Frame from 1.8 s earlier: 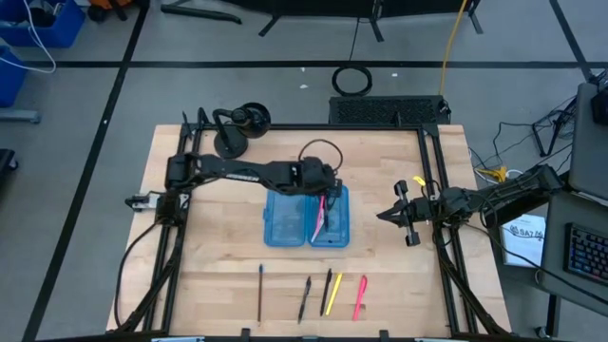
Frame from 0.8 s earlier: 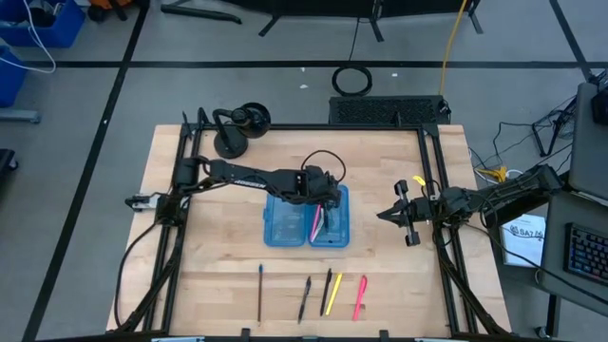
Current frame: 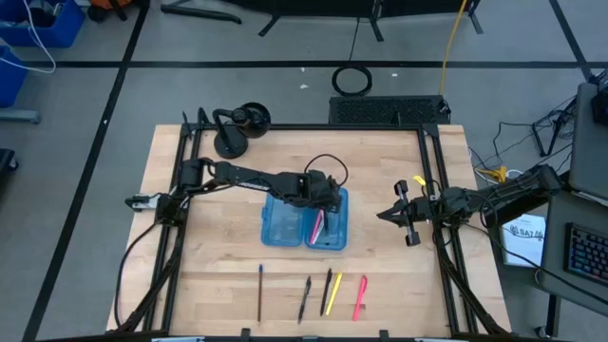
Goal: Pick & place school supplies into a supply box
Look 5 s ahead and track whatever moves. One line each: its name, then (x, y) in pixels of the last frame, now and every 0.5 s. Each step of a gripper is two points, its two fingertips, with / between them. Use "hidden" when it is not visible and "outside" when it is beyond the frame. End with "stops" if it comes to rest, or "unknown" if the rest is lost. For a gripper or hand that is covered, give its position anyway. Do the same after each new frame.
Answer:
brown pencil: (260, 294) (260, 294) (260, 294) (260, 294) (260, 294) (257, 294) (247, 292) (276, 272) (302, 236) (316, 215) (316, 216)
robot's left gripper: (321, 197)/(327, 199) (325, 190)/(333, 194) (288, 199)/(295, 204) (246, 257)/(255, 260) (250, 265)/(268, 272) (251, 266)/(261, 270) (255, 267)/(257, 268) (285, 244)/(287, 244) (315, 205)/(316, 205) (323, 192)/(324, 192) (321, 191)/(322, 191)

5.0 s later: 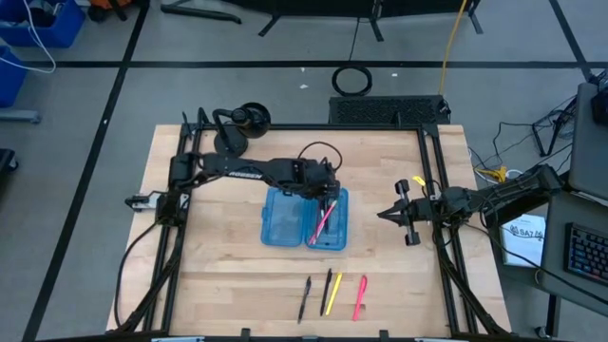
robot's left gripper: (321, 191)/(322, 191) (317, 194)/(318, 194) (315, 193)/(316, 193) (314, 196)/(316, 196) (312, 195)/(319, 196) (311, 184)/(317, 188) (287, 203)/(287, 203) (263, 200)/(263, 200) (252, 187)/(253, 188) (251, 182)/(251, 183) (252, 187)/(253, 188)
robot's right gripper: (377, 216)/(377, 216) (377, 216)/(377, 216) (377, 217)/(377, 217) (376, 217)/(376, 217) (376, 217)/(376, 217) (379, 225)/(379, 225) (380, 222)/(380, 222) (382, 219)/(382, 219) (364, 197)/(364, 197) (345, 190)/(345, 190) (329, 205)/(329, 204)

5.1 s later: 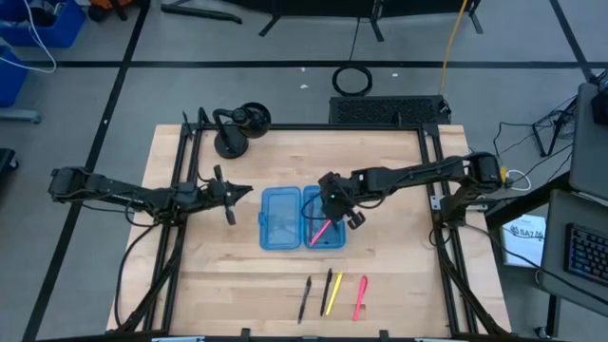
pink pen with yellow tip: (326, 225) (326, 225) (326, 225) (326, 225) (326, 225) (326, 225) (323, 217) (325, 213) (319, 214) stops
robot's right gripper: (329, 205)/(328, 203) (330, 200)/(327, 196) (333, 218)/(330, 213) (336, 213)/(332, 209) (335, 211)/(332, 207) (335, 211)/(333, 209) (335, 205)/(335, 204) (330, 191)/(329, 191) (323, 193)/(322, 193) (317, 199)/(316, 199) (316, 194)/(315, 194)

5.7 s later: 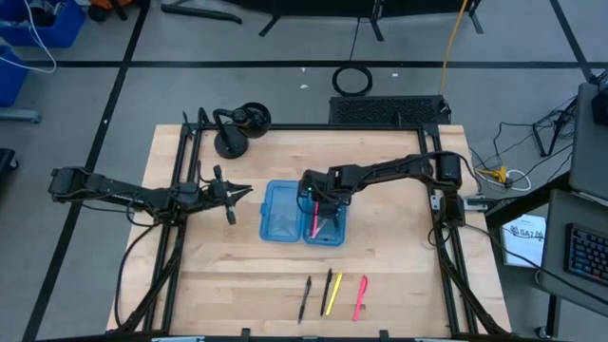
robot's right gripper: (315, 196)/(314, 196) (314, 195)/(312, 195) (318, 195)/(315, 194) (318, 192)/(315, 192) (319, 189)/(316, 189) (317, 188)/(316, 184) (331, 216)/(333, 213) (332, 277)/(334, 275) (340, 301)/(351, 299) (358, 301)/(373, 301) (351, 307)/(363, 306)

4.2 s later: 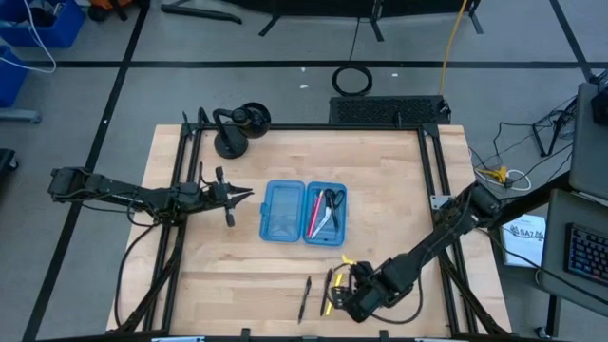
bright pink pen: hidden hidden hidden (365, 297) (355, 282) (341, 257) (322, 217) (316, 213) (315, 212) stops
robot's right gripper: (345, 306)/(361, 306) (359, 296)/(372, 296) (361, 307)/(372, 306) (375, 303)/(379, 302) (362, 291)/(363, 291) (337, 267)/(338, 267) (322, 225)/(323, 225) (313, 217)/(314, 217) (315, 218)/(316, 218) (318, 218)/(320, 218) (312, 212)/(316, 212)

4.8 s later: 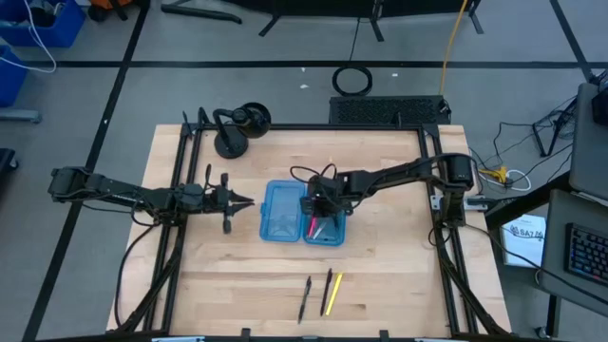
robot's left gripper: (254, 200)/(254, 203) (254, 202)/(254, 204) (254, 205)/(254, 207) (245, 248)/(244, 250) (254, 258)/(254, 261) (266, 261)/(268, 262) (290, 284)/(292, 285) (299, 298)/(310, 304) (298, 307)/(310, 313) (291, 297)/(301, 303) (297, 301)/(306, 307)
robot's right gripper: (312, 215)/(315, 215) (312, 201)/(315, 200) (337, 208)/(337, 208) (353, 231)/(353, 231) (368, 231)/(368, 231) (378, 226)/(378, 226) (384, 222)/(384, 222) stops

